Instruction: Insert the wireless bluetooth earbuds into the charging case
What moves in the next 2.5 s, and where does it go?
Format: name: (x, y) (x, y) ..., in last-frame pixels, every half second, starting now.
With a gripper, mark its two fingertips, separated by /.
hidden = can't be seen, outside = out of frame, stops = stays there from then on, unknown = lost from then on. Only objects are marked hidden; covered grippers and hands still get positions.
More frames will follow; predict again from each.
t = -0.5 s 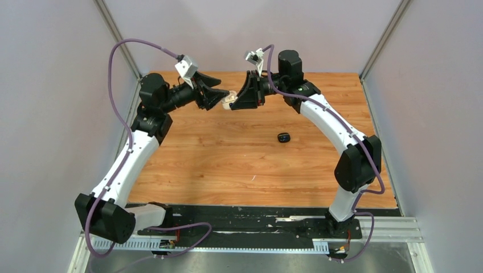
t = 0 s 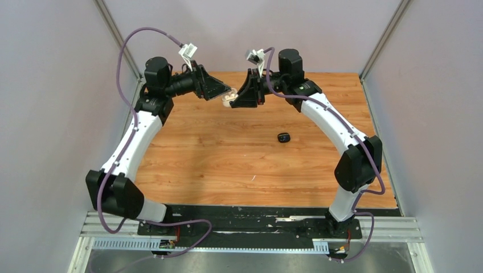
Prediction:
white earbud charging case: (229, 99) (228, 98) (236, 108) (252, 131) (253, 143) (254, 140)
robot's left gripper: (223, 83)/(230, 87) (229, 89)/(231, 91) (223, 84)/(227, 87) (200, 94)/(212, 95) (194, 104)/(207, 104) (190, 104)/(207, 105)
robot's right gripper: (232, 105)/(231, 102) (230, 103)/(230, 100) (234, 105)/(235, 103) (253, 137)/(255, 137) (251, 144)/(256, 146) (257, 127)/(273, 130)

